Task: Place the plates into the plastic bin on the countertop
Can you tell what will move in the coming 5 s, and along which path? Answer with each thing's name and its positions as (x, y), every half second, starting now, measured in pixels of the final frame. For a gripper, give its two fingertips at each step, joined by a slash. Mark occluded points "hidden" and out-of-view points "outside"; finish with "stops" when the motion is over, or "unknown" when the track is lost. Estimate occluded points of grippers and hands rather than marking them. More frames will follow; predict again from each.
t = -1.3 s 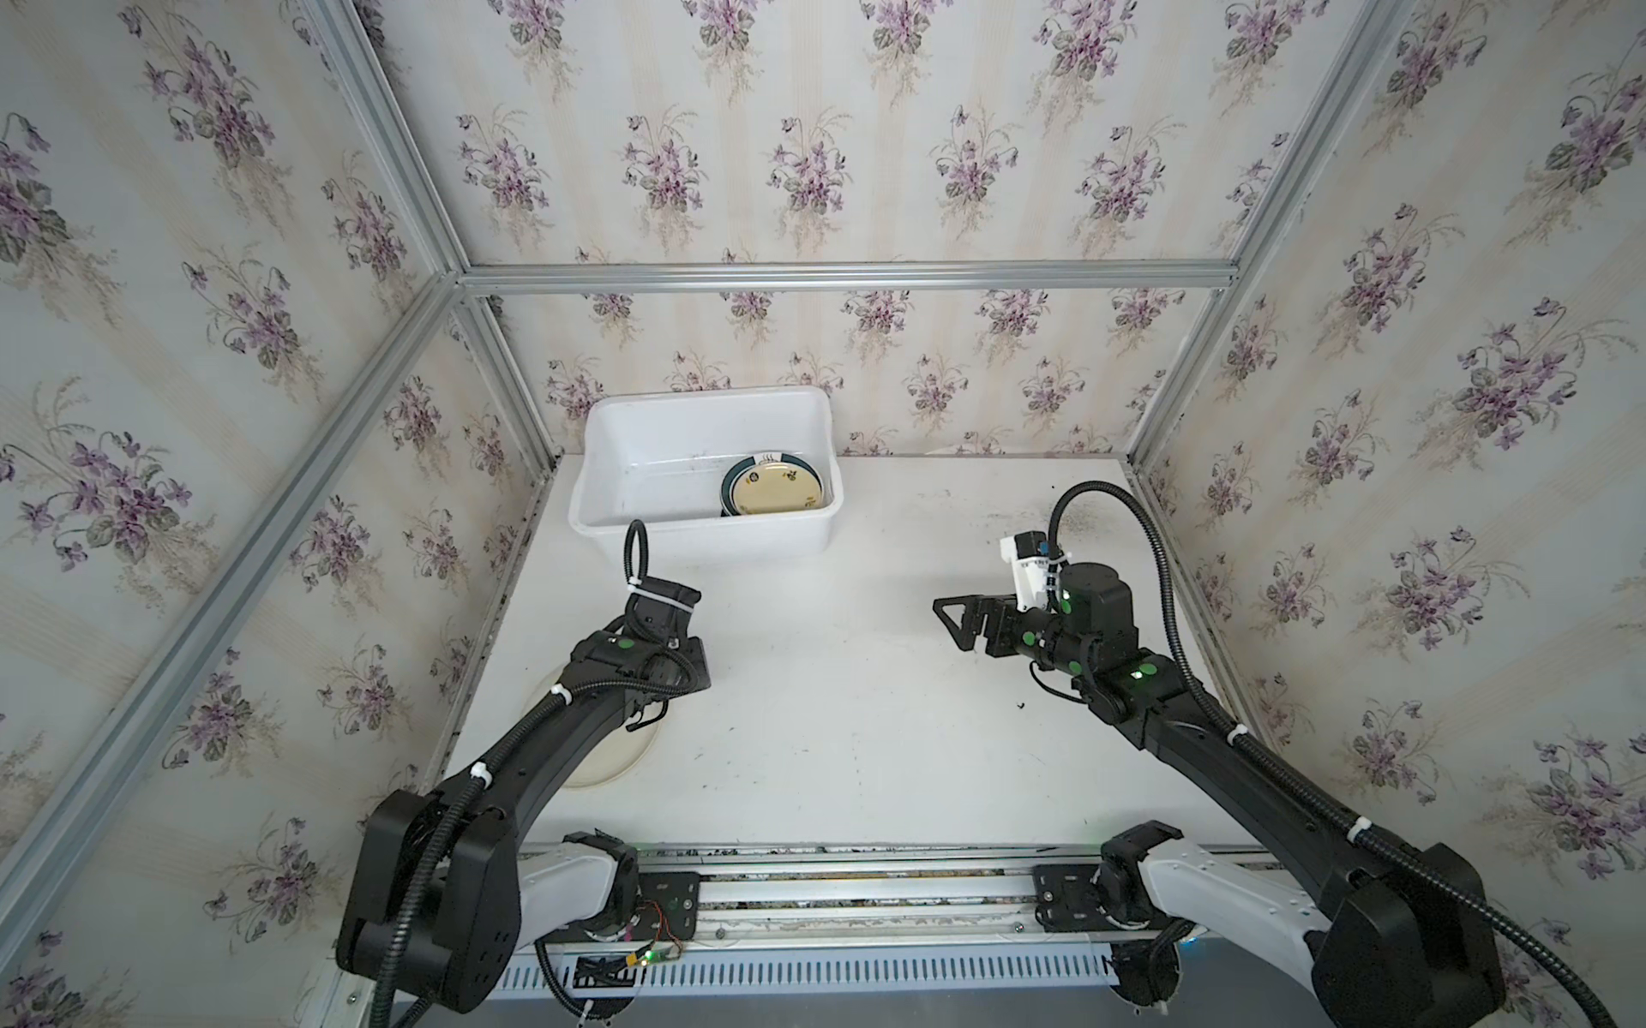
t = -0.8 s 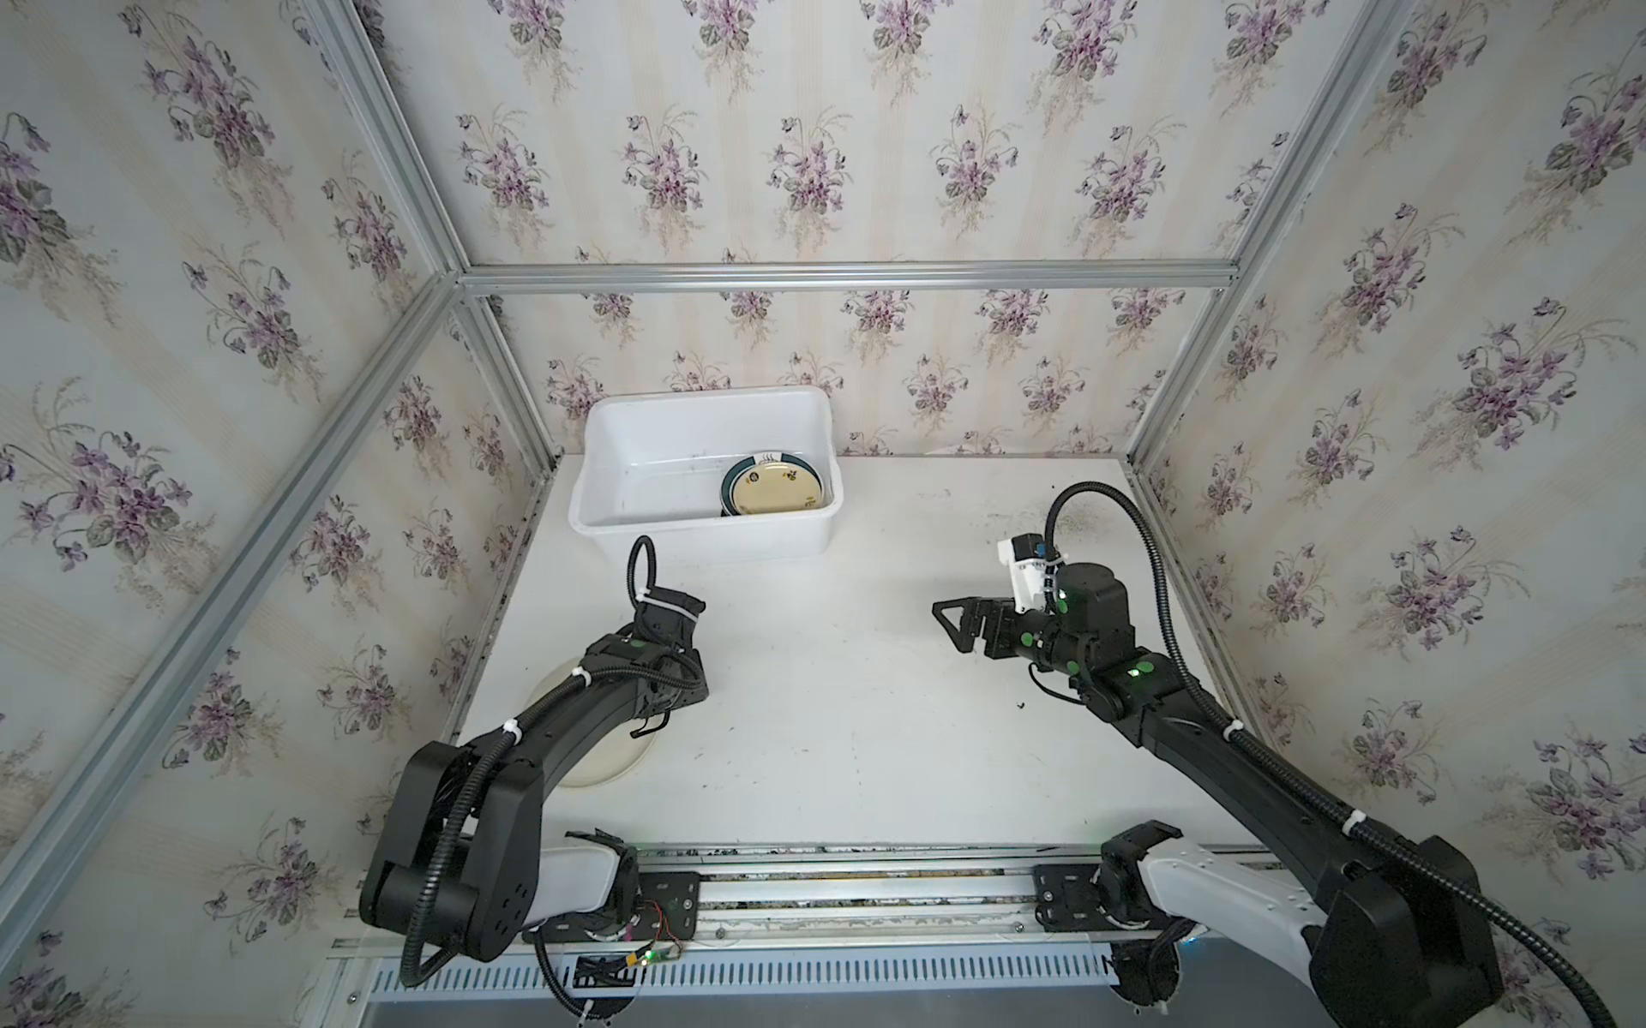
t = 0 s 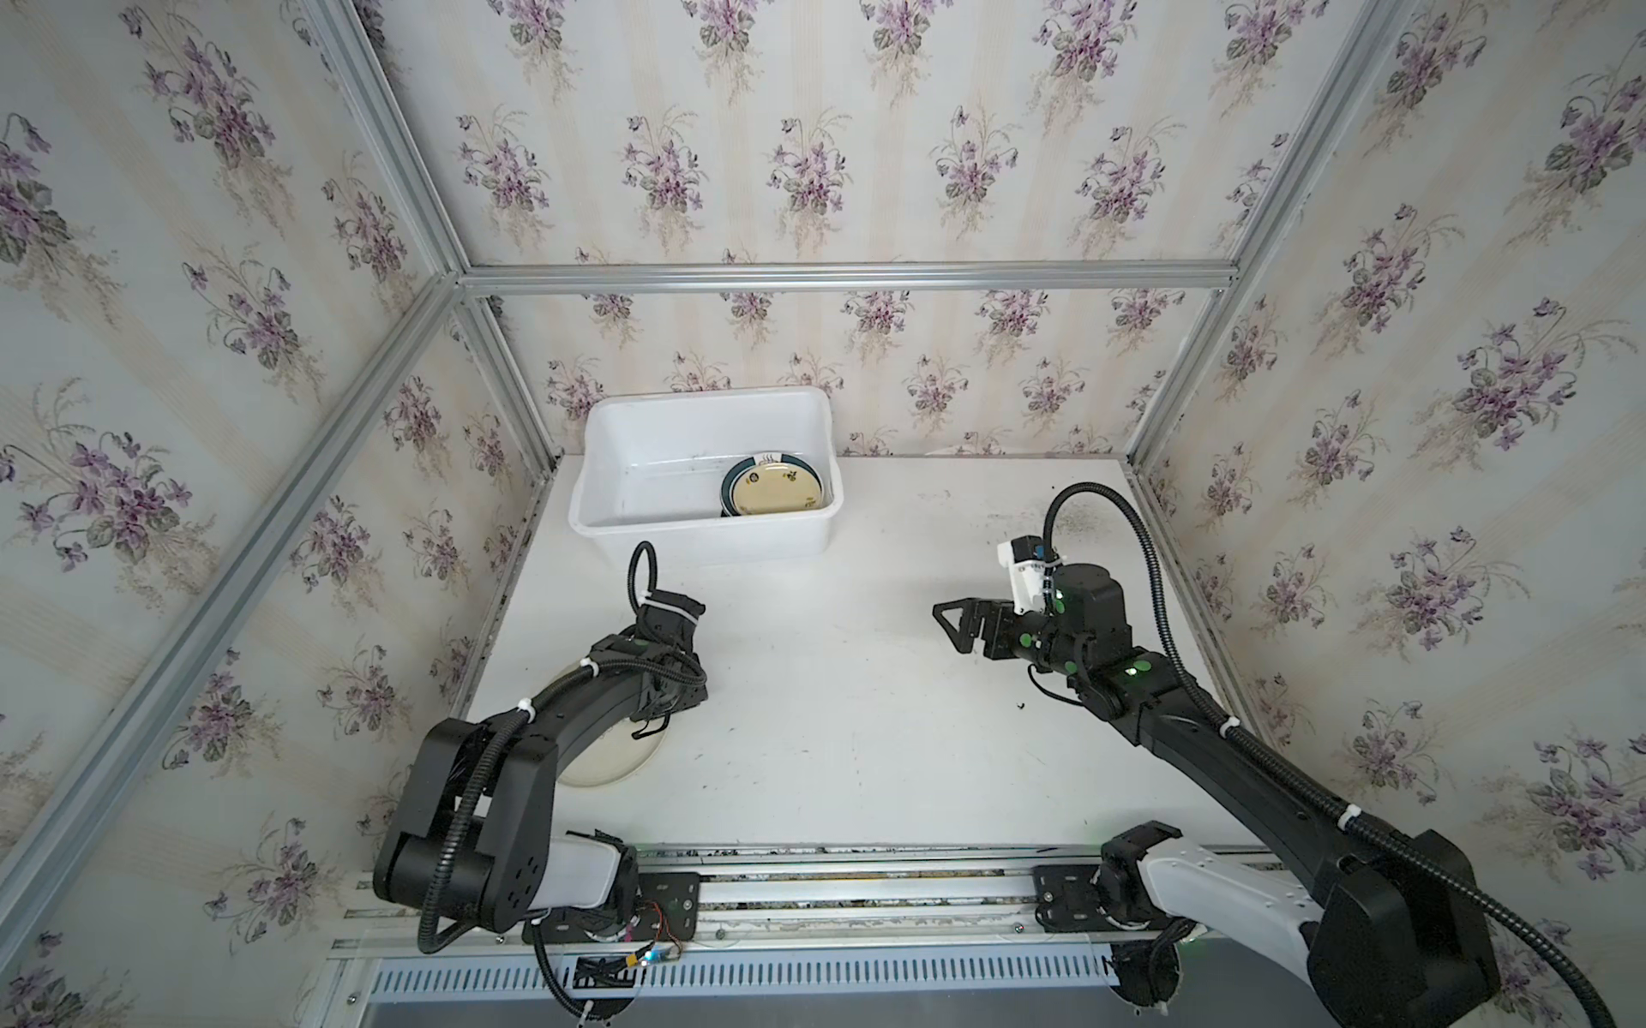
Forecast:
cream plate: (599, 725) (615, 713) (630, 689) (738, 660) (768, 656) (774, 655) (774, 655) (774, 655) (783, 654) (795, 607) (758, 431)
robot's left gripper: (665, 701)/(685, 695) (671, 694)/(680, 692) (702, 676)/(706, 675) (804, 673)/(808, 674) (826, 671)/(860, 681) (746, 658)/(775, 655) (687, 682)/(712, 671) (698, 671)/(715, 663) (715, 665)/(719, 663) (747, 628)/(749, 628) (707, 435)/(710, 434)
robot's right gripper: (935, 608)/(979, 607) (939, 609)/(986, 609) (941, 609)/(988, 610) (952, 607)/(1001, 610) (966, 607)/(1018, 612) (953, 612)/(1000, 611) (922, 636)/(955, 629) (932, 628)/(972, 622) (939, 625)/(983, 622) (955, 624)/(1003, 624) (960, 604)/(1011, 609)

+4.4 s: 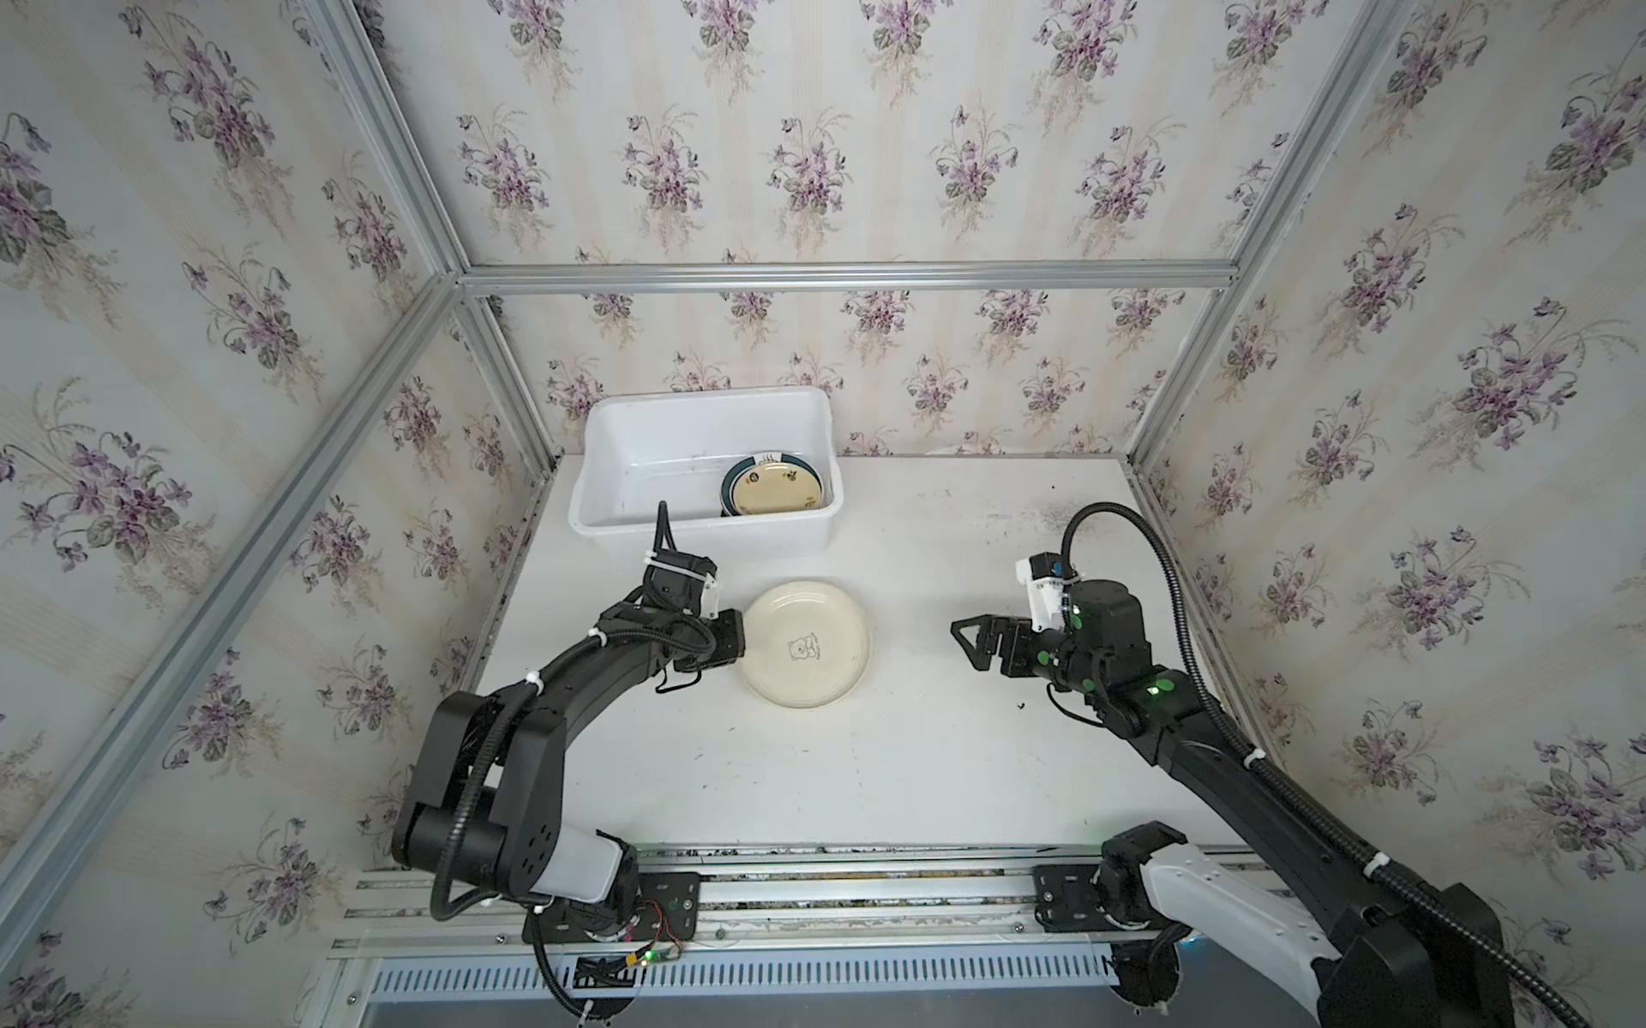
cream plate: (802, 642) (766, 466) (747, 419) (763, 459) (769, 478) stops
robot's left gripper: (740, 648)/(743, 647) (724, 467)/(727, 466) (691, 434)/(693, 433) (706, 474)/(709, 473) (703, 490)/(733, 481) (672, 461)/(728, 449) (601, 547)/(667, 534) (615, 594)/(677, 585) (602, 595)/(666, 586) (614, 597)/(677, 593) (621, 592)/(685, 592)
robot's right gripper: (952, 626)/(999, 626) (960, 611)/(1010, 615) (966, 594)/(1019, 603) (976, 602)/(1030, 614) (985, 605)/(1039, 620) (990, 599)/(1045, 615) (1001, 591)/(1060, 607) (1055, 601)/(1123, 611) (1059, 595)/(1125, 607) (1042, 586)/(1106, 591) (1032, 585)/(1095, 586)

